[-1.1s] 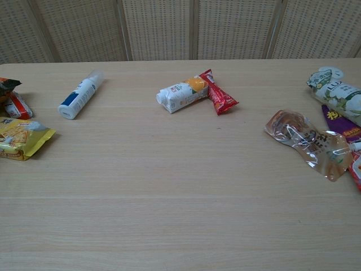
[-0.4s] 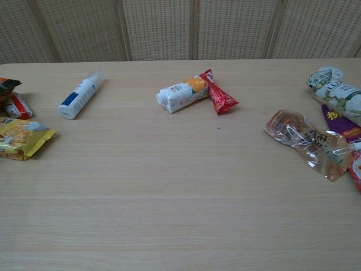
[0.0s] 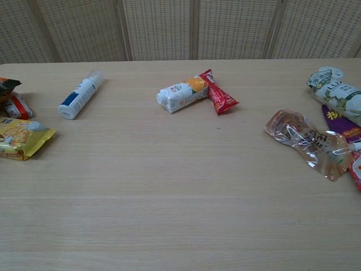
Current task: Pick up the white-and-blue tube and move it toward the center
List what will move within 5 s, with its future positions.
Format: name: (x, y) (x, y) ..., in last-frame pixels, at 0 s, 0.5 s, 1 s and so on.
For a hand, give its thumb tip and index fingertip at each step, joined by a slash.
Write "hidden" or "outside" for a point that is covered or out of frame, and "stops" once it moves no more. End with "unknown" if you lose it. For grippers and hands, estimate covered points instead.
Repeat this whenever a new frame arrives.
white-and-blue tube with clear cap: (81, 95) (81, 95) (81, 95) (82, 95) (84, 95) (96, 96) (104, 97) (112, 101) (119, 103) (124, 104) (125, 103)
grey five-fingered robot hand: outside (48, 55)/(62, 25) (69, 95)/(76, 72) (69, 105)/(75, 81) (73, 110)/(80, 85) (81, 103)/(88, 78) (86, 98)/(93, 72) (105, 112)/(112, 87) (117, 116)/(126, 90) (120, 109)/(128, 82) (119, 109)/(127, 81)

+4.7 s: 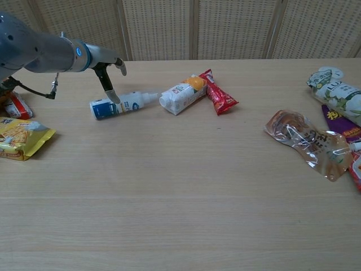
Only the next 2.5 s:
white-and-blue tube with clear cap: (125, 104) (125, 102) (125, 104) (124, 107) (125, 102) (125, 95)
grey five-fingered robot hand: (118, 102)/(125, 75) (119, 113)/(129, 85) (121, 120)/(131, 92) (120, 122)/(129, 97) (119, 116)/(127, 93) (120, 108)/(126, 86)

